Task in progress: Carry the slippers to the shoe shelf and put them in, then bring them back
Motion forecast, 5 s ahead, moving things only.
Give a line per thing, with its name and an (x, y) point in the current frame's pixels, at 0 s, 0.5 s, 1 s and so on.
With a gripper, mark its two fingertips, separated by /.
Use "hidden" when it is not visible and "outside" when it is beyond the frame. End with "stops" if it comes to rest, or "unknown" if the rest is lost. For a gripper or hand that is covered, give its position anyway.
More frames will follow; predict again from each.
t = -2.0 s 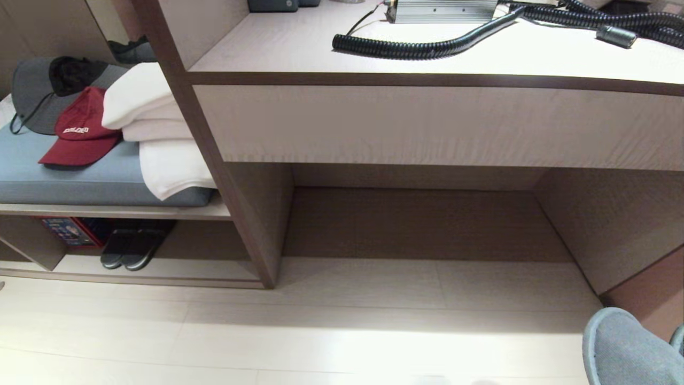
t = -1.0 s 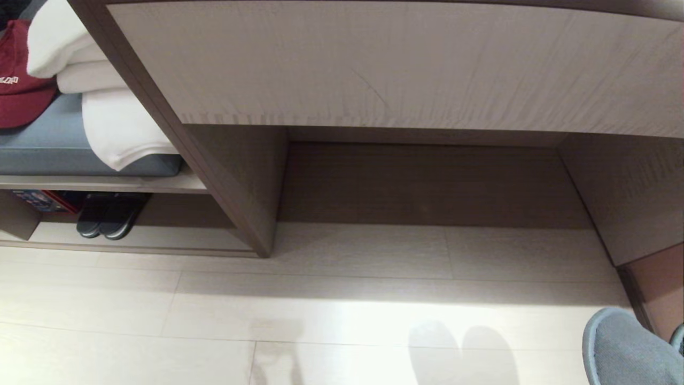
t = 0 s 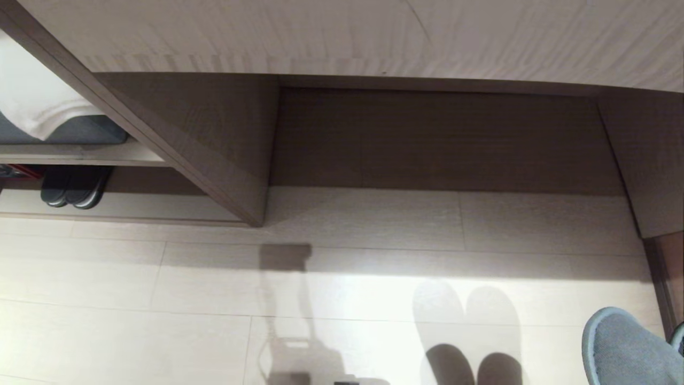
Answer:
dark grey slipper: (639, 364) (639, 364) (639, 364) (639, 364) (639, 364) (643, 359) (647, 354) (650, 340) (617, 219) (563, 137) (526, 111)
dark grey slipper: (679, 344) (679, 344) (679, 344) (679, 344) (679, 344) hidden hidden hidden (665, 184) (625, 138) (585, 124)
robot's right gripper: outside outside outside outside outside outside outside outside (643, 193)/(646, 192) (590, 106)/(593, 106) (539, 110)/(544, 110)

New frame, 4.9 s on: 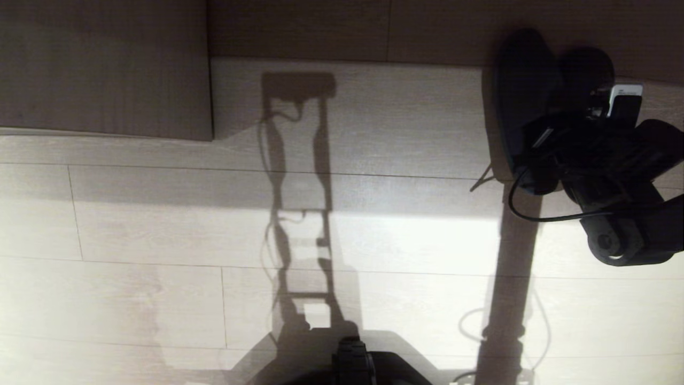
dark grey slipper: (529, 110) (517, 115) (501, 128) (495, 147) (488, 166) (486, 172) (484, 179) stops
dark grey slipper: (586, 122) (585, 130) (585, 145) (584, 163) (584, 180) (572, 195) (561, 210) (557, 224) (575, 228) (583, 224) (582, 200)
robot's right gripper: (550, 101)/(552, 101) (522, 121)/(546, 122) (512, 130)/(550, 129) (511, 140)/(558, 137) (513, 154)/(566, 150) (501, 192)/(552, 182) (487, 214)/(533, 201) (490, 223)/(535, 208) (508, 226)/(562, 214) (517, 225)/(576, 213) (516, 193)/(577, 190)

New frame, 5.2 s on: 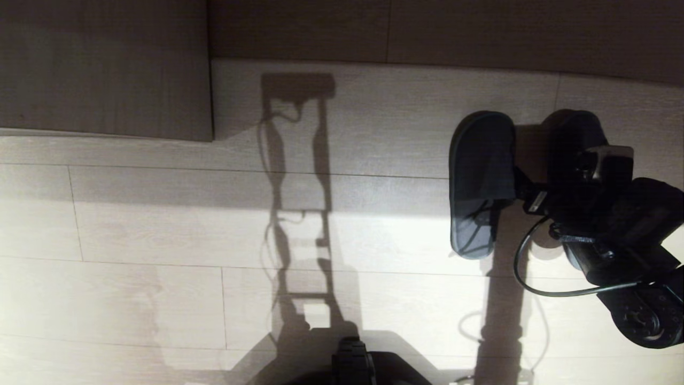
dark grey slipper: (482, 183) (467, 181) (467, 183) (467, 185) (468, 187) (468, 187) (468, 187) (469, 187) (472, 186) (485, 181) (491, 176)
dark grey slipper: (581, 187) (561, 196) (554, 192) (547, 187) (541, 182) (541, 182) (541, 182) (541, 182) (541, 182) (545, 182) (547, 182)
robot's right gripper: (516, 169)/(577, 174) (502, 171)/(559, 172) (495, 185)/(549, 183) (490, 199)/(532, 202) (502, 206)/(557, 194) (504, 235)/(558, 222) (511, 221)/(556, 206) (457, 193)/(458, 192) (413, 196)/(415, 195) (451, 176)/(453, 175) (459, 165)/(461, 164)

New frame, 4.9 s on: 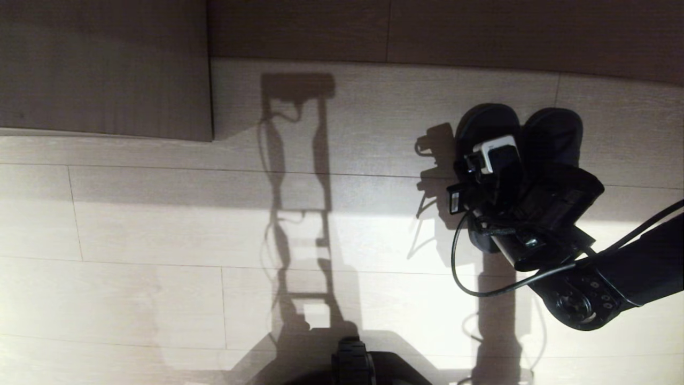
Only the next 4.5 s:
dark grey slipper: (491, 176) (491, 176) (491, 176) (491, 176) (491, 176) (477, 188) (463, 202) (451, 217) (442, 231) (436, 245)
dark grey slipper: (547, 182) (547, 182) (547, 182) (547, 182) (547, 182) (529, 192) (509, 206) (494, 220) (481, 233) (472, 247)
robot's right gripper: (458, 164)/(460, 163) (498, 170)/(499, 170) (661, 189)/(664, 188) outside outside outside stops

